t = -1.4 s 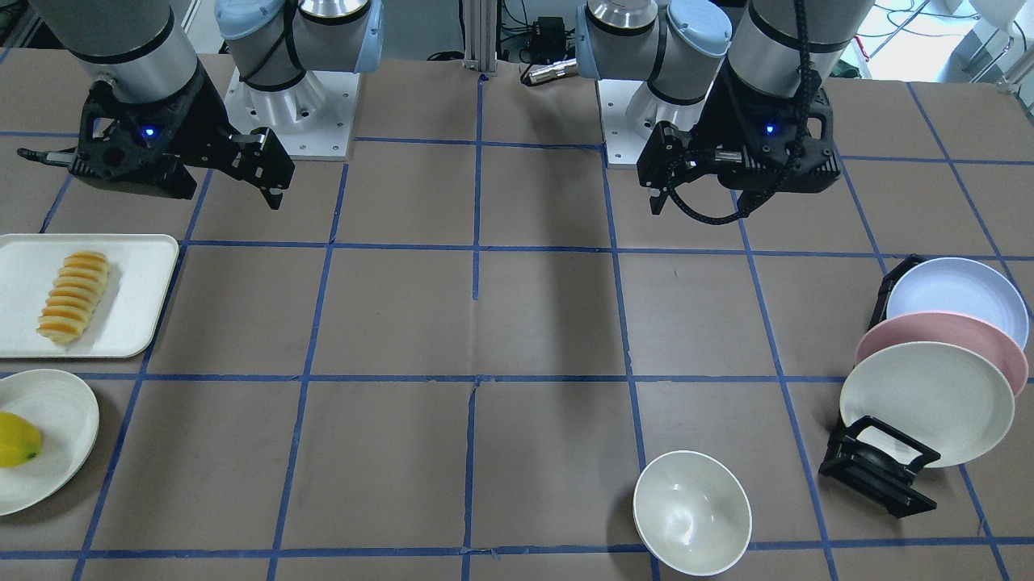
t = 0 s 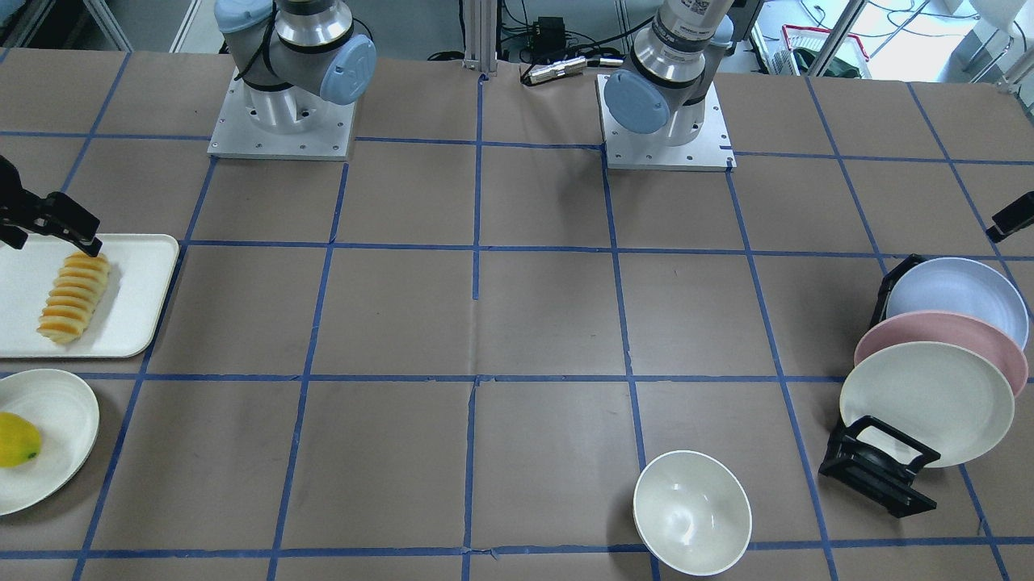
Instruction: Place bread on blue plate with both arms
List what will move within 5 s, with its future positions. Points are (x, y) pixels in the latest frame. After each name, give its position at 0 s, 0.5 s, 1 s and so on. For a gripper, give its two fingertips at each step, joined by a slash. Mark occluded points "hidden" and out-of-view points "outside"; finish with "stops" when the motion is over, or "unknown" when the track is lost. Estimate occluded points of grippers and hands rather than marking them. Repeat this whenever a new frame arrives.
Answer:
ridged yellow bread: (74, 295) (74, 295) (74, 295) (76, 295) (78, 295) (74, 292) (65, 281) (59, 269) (83, 250) (130, 240) (211, 239)
blue plate: (956, 308) (956, 308) (956, 308) (954, 303) (951, 295) (960, 298) (961, 281) (957, 262) (892, 227) (777, 248) (577, 329)
robot's left gripper: outside/(996, 231) (1027, 251)/(981, 271) (1010, 264)/(968, 283) (1005, 271)/(977, 283) (996, 279)/(996, 279) (1018, 278)/(1018, 278) (1029, 265)/(1029, 265) (1031, 236)/(1031, 236) (981, 196)/(981, 196) (847, 226)/(847, 226) (662, 307)/(662, 307)
robot's right gripper: (98, 251)/(29, 243) (69, 271)/(7, 266) (72, 291)/(16, 285) (84, 304)/(31, 298) (98, 305)/(48, 299) (84, 297)/(61, 294) (65, 288)/(56, 287) (60, 271)/(53, 270) (78, 255)/(70, 253) (140, 246)/(132, 244) (217, 247)/(209, 244)

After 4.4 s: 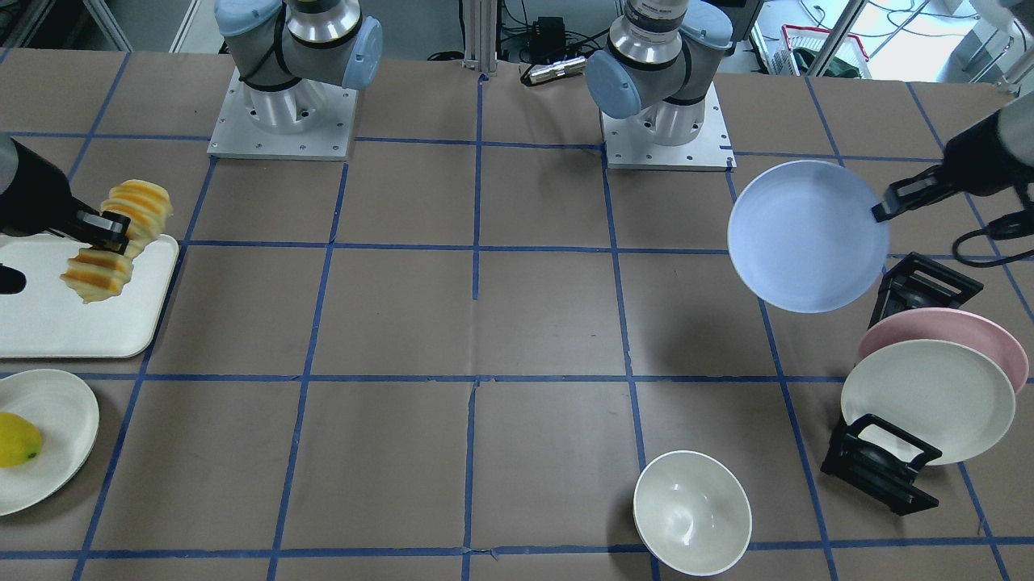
ridged yellow bread: (118, 240) (201, 239) (255, 262) (316, 296) (379, 330) (448, 362) (458, 363) (469, 365) stops
blue plate: (808, 236) (602, 319) (538, 344) (501, 359) (469, 371) stops
robot's left gripper: (873, 217)/(873, 217) (688, 294)/(688, 294) (569, 351)/(569, 351) (535, 357)/(535, 357) (573, 361)/(541, 362) (667, 323)/(601, 315) (723, 245)/(645, 230) (732, 194)/(652, 182) (733, 183)/(654, 174) stops
robot's right gripper: (130, 247)/(122, 245) (209, 246)/(200, 244) (256, 259)/(248, 257) (325, 293)/(318, 292) (382, 336)/(374, 335) (445, 359)/(437, 358) (474, 367)/(467, 367) (481, 366)/(468, 366) (495, 369)/(455, 367) (488, 354)/(426, 349) (382, 311)/(310, 301)

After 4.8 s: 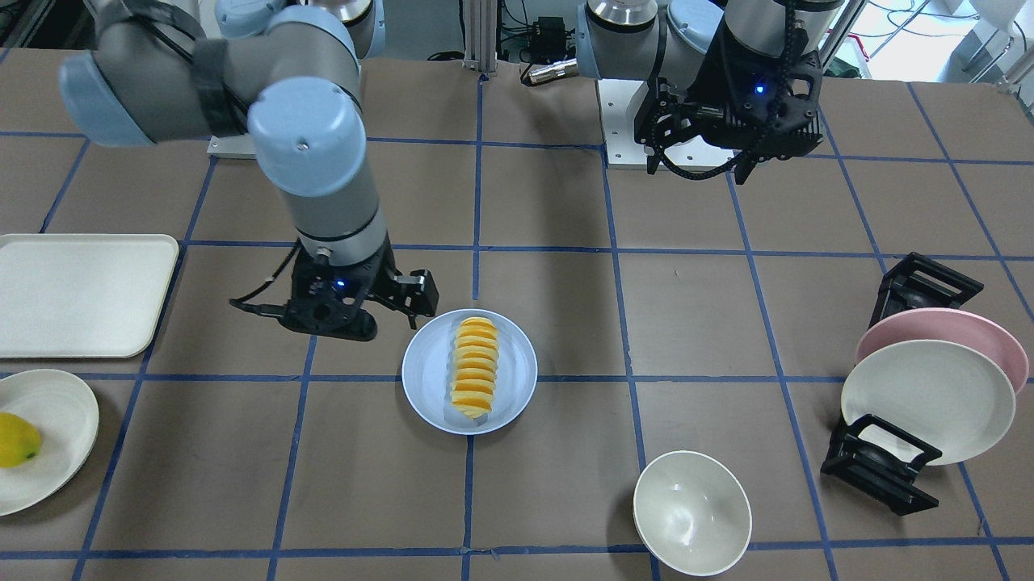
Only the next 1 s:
robot's right gripper: (419, 325)/(350, 316) (310, 278)/(235, 266) (273, 244)/(197, 229)

